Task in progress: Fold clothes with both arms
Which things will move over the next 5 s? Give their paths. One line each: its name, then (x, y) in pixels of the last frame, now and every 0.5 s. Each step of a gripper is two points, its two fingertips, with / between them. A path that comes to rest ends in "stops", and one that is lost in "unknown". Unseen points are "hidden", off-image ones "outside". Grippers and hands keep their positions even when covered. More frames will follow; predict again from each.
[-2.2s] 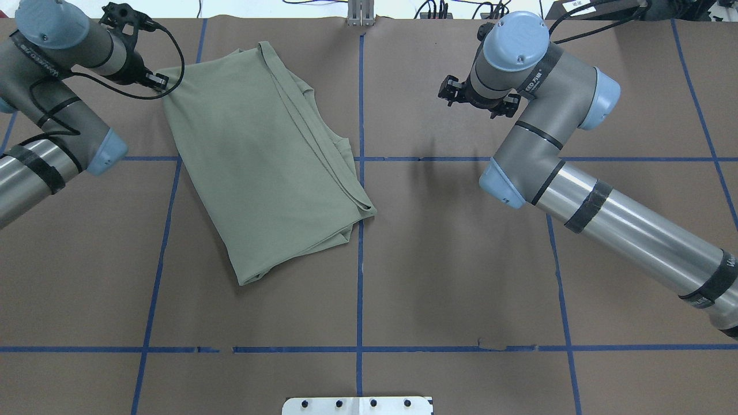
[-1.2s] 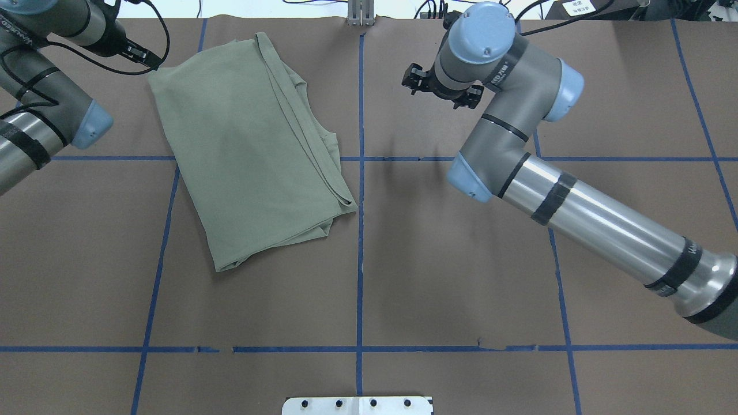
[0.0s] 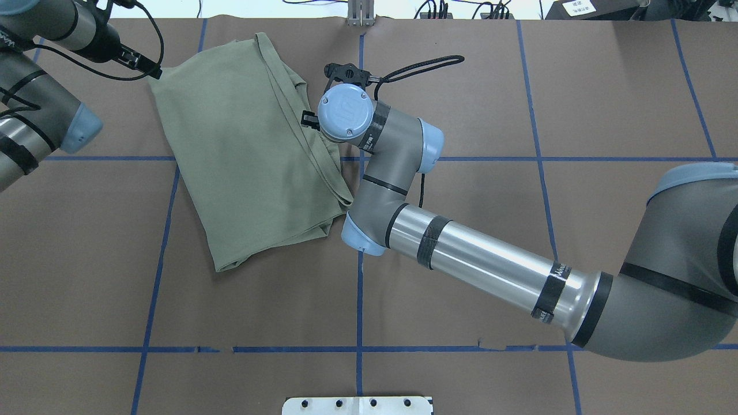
olive green shirt: (247, 151) (247, 151) (247, 151) (248, 152) (249, 153) (266, 161) (313, 180) (351, 197) (354, 200) (361, 198) (362, 198)
robot's right gripper: (318, 125)/(353, 132) (318, 130)/(347, 136) (322, 134)/(341, 137) (329, 136)/(332, 136) (321, 133)/(321, 133) (367, 160)/(367, 160) (421, 192)/(422, 192) (429, 232)/(429, 232) (432, 231)/(432, 231) (450, 197)/(451, 198) (418, 173)/(448, 179)

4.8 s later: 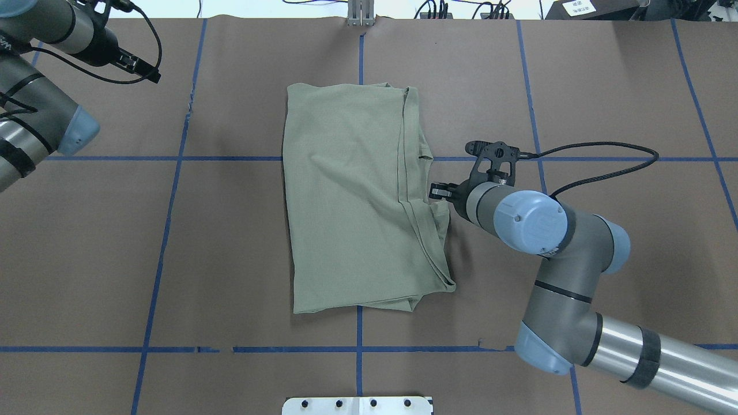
robot's right gripper: (440, 187)/(455, 190) (395, 170)/(438, 177) (385, 199)/(427, 197) (400, 213)/(441, 205) (448, 206)/(488, 193) (489, 215)/(531, 201) (415, 182)/(456, 173) (389, 169)/(428, 162) (394, 180)/(424, 174) (415, 170)/(416, 170) (452, 164)/(452, 164)

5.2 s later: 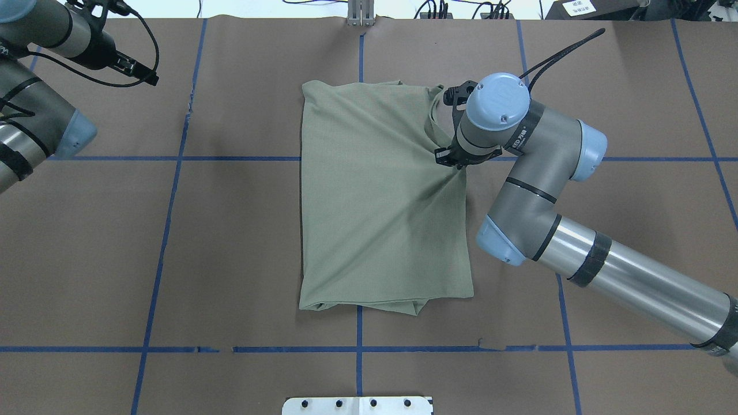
robot's left gripper: (122, 65)/(156, 81) (126, 64)/(160, 80) (162, 103)/(195, 109) (217, 191)/(250, 188) (271, 266)/(306, 258) (293, 295)/(327, 286) (297, 296)/(327, 289) (305, 300)/(329, 295) (320, 298)/(321, 298) stops
robot's right gripper: (458, 165)/(461, 164) (442, 141)/(472, 140) (447, 131)/(488, 140) (455, 180)/(495, 196) (459, 209)/(497, 227) (462, 212)/(499, 230) (462, 214)/(499, 232) (461, 217)/(498, 234) (453, 226)/(489, 248) (425, 244)/(457, 276) (420, 261)/(450, 294)

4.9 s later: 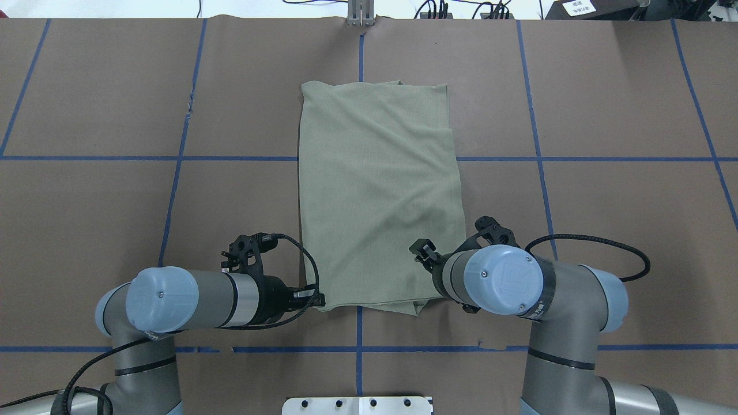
olive green shirt: (382, 197) (382, 197) (382, 197) (382, 197) (382, 199) (379, 217) (377, 236) (378, 220) (377, 212) stops
robot's left gripper: (322, 299)/(324, 299) (322, 299)/(323, 298) (322, 299)/(324, 298) (322, 299)/(324, 298) (324, 300)/(326, 300) (312, 323)/(314, 323) (315, 290)/(317, 289) (315, 225)/(317, 225) (308, 186)/(310, 185) (308, 183)/(310, 182) (298, 175)/(313, 173)
robot's right gripper: (420, 258)/(450, 291) (420, 268)/(450, 301) (416, 268)/(440, 296) (420, 278)/(423, 282) (419, 276)/(421, 279) (433, 293)/(435, 296) (426, 279)/(428, 282) (416, 218)/(418, 220) (414, 187)/(416, 189) (412, 178)/(415, 180) (416, 161)/(431, 171)

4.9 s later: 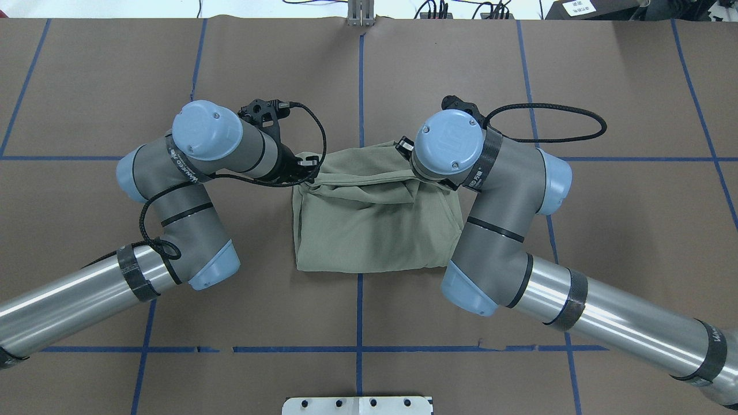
robot's left gripper: (303, 179)/(311, 177) (271, 156)/(306, 151) (241, 141)/(278, 141) (239, 140)/(276, 141) (239, 140)/(276, 140) (245, 144)/(282, 143) (283, 190)/(322, 189) (289, 196)/(328, 194) (284, 164)/(323, 160) (264, 126)/(303, 122) (226, 90)/(266, 92)
robot's right gripper: (419, 166)/(428, 172) (393, 157)/(426, 179) (373, 203)/(414, 215) (381, 201)/(422, 206) (408, 150)/(447, 153) (432, 105)/(473, 107) (433, 97)/(475, 98) (432, 96)/(474, 97) (433, 96)/(475, 97) (435, 99)/(477, 99) (469, 94)/(512, 93)

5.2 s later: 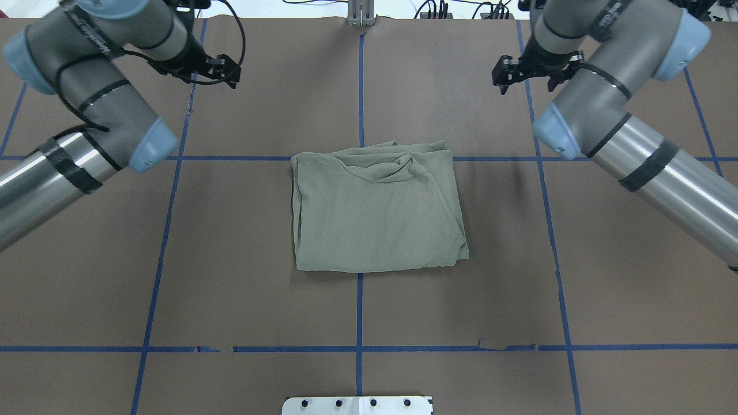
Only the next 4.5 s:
robot's left gripper: (191, 79)/(232, 84) (45, 41)/(87, 59) outside outside outside outside stops
robot's right gripper: (507, 91)/(550, 88) (648, 90)/(695, 79) outside outside stops

